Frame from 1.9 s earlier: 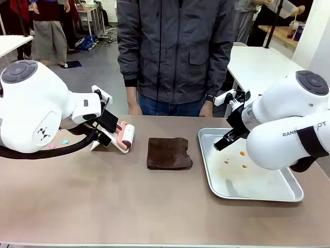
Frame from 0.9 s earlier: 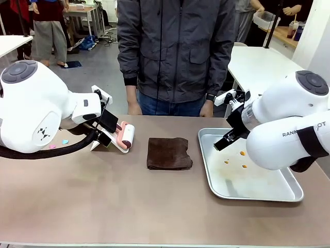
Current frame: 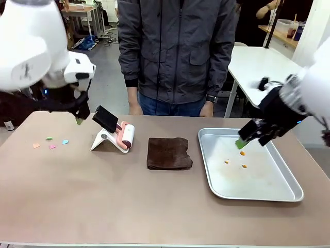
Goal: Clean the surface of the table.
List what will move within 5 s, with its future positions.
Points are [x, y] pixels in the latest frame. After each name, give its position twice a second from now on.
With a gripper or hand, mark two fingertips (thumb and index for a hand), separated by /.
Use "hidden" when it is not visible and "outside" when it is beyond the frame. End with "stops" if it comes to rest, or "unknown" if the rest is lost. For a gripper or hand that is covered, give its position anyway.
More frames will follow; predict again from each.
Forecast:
robot's left gripper: [80, 123]/[55, 111] [83, 125]/[58, 113] [82, 126]/[58, 114] [93, 129]/[78, 127] [43, 132]/[35, 150] [35, 126]/[20, 150] [39, 129]/[23, 153] [41, 92]/[38, 118] [32, 75]/[37, 101] stops
robot's right gripper: [259, 145]/[237, 147] [265, 144]/[242, 144] [263, 145]/[241, 146] [266, 146]/[248, 139] [309, 130]/[308, 99] [327, 148]/outside [317, 160]/[319, 128] [319, 159]/[323, 127] stops

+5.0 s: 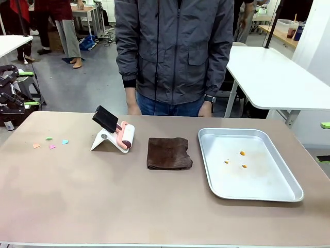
robot's left gripper: [34, 76]/[38, 103] [35, 71]/[40, 97] [39, 10]/[55, 45] [44, 71]/[60, 95] [40, 84]/[56, 103] [44, 82]/[60, 103] [49, 83]/[62, 104] [75, 102]/[67, 114] [90, 106]/[78, 114] [86, 107]/[73, 114] [89, 119]/[72, 127]
robot's right gripper: [319, 159]/[323, 127] [317, 158]/[320, 127] [256, 139]/[249, 115] [206, 142]/[192, 123] [206, 141]/[193, 122] [206, 142]/[193, 123] [204, 142]/[190, 124] [187, 140]/[169, 129] [181, 138]/[162, 129] [183, 141]/[164, 133] [191, 142]/[170, 139]

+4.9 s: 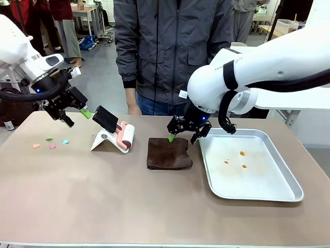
pink lint roller with black handle: [117, 129] [117, 129] [117, 129] [117, 129] [117, 129] [117, 129] [117, 129] [112, 121] [105, 112] [98, 102] [77, 103]
brown cloth: [169, 154] [169, 154] [169, 154] [169, 154] [169, 154] [169, 154] [168, 154] [168, 147] [169, 139] [169, 131] [201, 131]
robot's left gripper: [89, 117]/[73, 125] [97, 117]/[79, 127] [107, 113]/[90, 125] [112, 110]/[96, 124] [112, 110]/[96, 124] [110, 115]/[102, 122] [107, 117]/[105, 119] [108, 115]/[104, 118] [107, 112]/[103, 115] [90, 92]/[87, 96] [40, 86]/[40, 92]
robot's right gripper: [191, 143]/[170, 140] [191, 144]/[169, 142] [187, 150]/[165, 148] [190, 151]/[168, 150] [190, 152]/[168, 152] [185, 154]/[172, 154] [179, 152]/[172, 152] [176, 152]/[173, 151] [175, 149]/[173, 149] [177, 127]/[175, 126] [180, 87]/[179, 84]

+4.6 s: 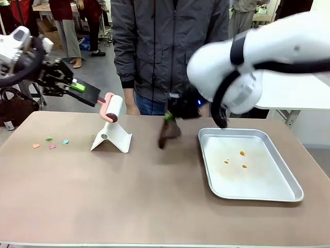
pink lint roller with black handle: [97, 100] [72, 104] [48, 107] [28, 111] [26, 115] [25, 118] stops
brown cloth: [169, 129] [209, 131] [249, 133] [284, 135] [298, 137] [306, 139] [306, 139] [306, 139] [306, 139] [306, 139] [300, 145]
hand on the left: [140, 119]/[135, 124] [140, 119]/[135, 124] [140, 119]/[135, 124] [140, 119]/[136, 124] [141, 119]/[136, 124] [141, 118]/[136, 124] [142, 118]/[137, 123] [141, 118]/[137, 123] [142, 118]/[138, 123] [144, 117]/[140, 122] [149, 116]/[145, 122]
hand on the right: [197, 117]/[202, 122] [197, 117]/[202, 122] [197, 117]/[202, 122] [198, 117]/[202, 122] [198, 117]/[202, 122] [198, 117]/[203, 122] [199, 117]/[204, 122] [191, 109]/[190, 114] [213, 103]/[226, 117] [216, 106]/[229, 119] [214, 107]/[228, 119]
robot's left gripper: [83, 90]/[81, 94] [29, 85]/[29, 91] [6, 89]/[6, 95] [1, 108]/[2, 113] outside stops
robot's right gripper: [169, 118]/[167, 117] [197, 100]/[196, 97] [248, 131]/[248, 129] [295, 128]/[296, 126] [312, 133]/[313, 130] [311, 133]/[311, 131] [311, 133]/[311, 131] [311, 133]/[311, 131] [311, 133]/[311, 131] [311, 133]/[311, 131] [300, 143]/[299, 141]

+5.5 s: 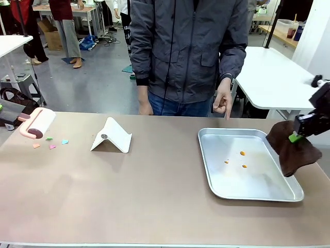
brown cloth: [292, 148] [276, 155] [261, 158] [244, 156] [231, 157] [225, 158] [232, 156] [247, 155] [258, 154] [260, 150] [261, 136]
hand on the left: [153, 116]/[148, 121] [155, 115]/[150, 121] [152, 116]/[148, 121] [146, 117]/[141, 123] [140, 119]/[136, 124] [135, 118]/[130, 123] [129, 119]/[125, 124] [127, 118]/[123, 123] [132, 117]/[128, 123] [141, 117]/[136, 122] [159, 114]/[155, 118]
hand on the right: [214, 107]/[227, 119] [214, 107]/[227, 120] [211, 107]/[224, 120] [207, 107]/[220, 120] [198, 99]/[196, 103] [203, 116]/[209, 118] [201, 117]/[206, 120] [202, 115]/[207, 118] [198, 116]/[202, 119] stops
robot's right gripper: [295, 141]/[292, 141] [277, 150]/[275, 150] [260, 152]/[257, 152] [240, 152]/[238, 151] [225, 153]/[223, 153] [219, 156]/[217, 156] [227, 154]/[225, 154] [243, 153]/[241, 152] [257, 152]/[254, 152] [258, 143]/[256, 142] [263, 131]/[263, 129]

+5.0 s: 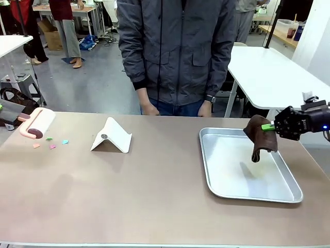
pink lint roller with black handle: [25, 118] [25, 118] [25, 118] [25, 118] [25, 118] [25, 118] [25, 119] [18, 126] [10, 135] [10, 133] [12, 127]
brown cloth: [261, 136] [280, 133] [308, 130] [301, 131] stops
hand on the left: [159, 114]/[155, 118] [170, 112]/[175, 115] [160, 113]/[160, 117] [163, 115]/[159, 119] [150, 118]/[145, 123] [151, 118]/[146, 123] [152, 118]/[147, 123] [155, 118]/[150, 123] [158, 117]/[153, 123] [155, 118]/[151, 123] [149, 118]/[144, 123]
hand on the right: [198, 117]/[202, 121] [183, 114]/[187, 119] [201, 117]/[206, 121] [195, 116]/[200, 120] [201, 118]/[206, 122] [204, 117]/[208, 122] [207, 116]/[210, 122] [209, 117]/[213, 122] [211, 118]/[215, 123] [208, 118]/[212, 123] [202, 118]/[206, 123]
robot's right gripper: [263, 131]/[263, 129] [285, 127]/[285, 124] [311, 123]/[311, 120] [304, 124]/[305, 122] stops

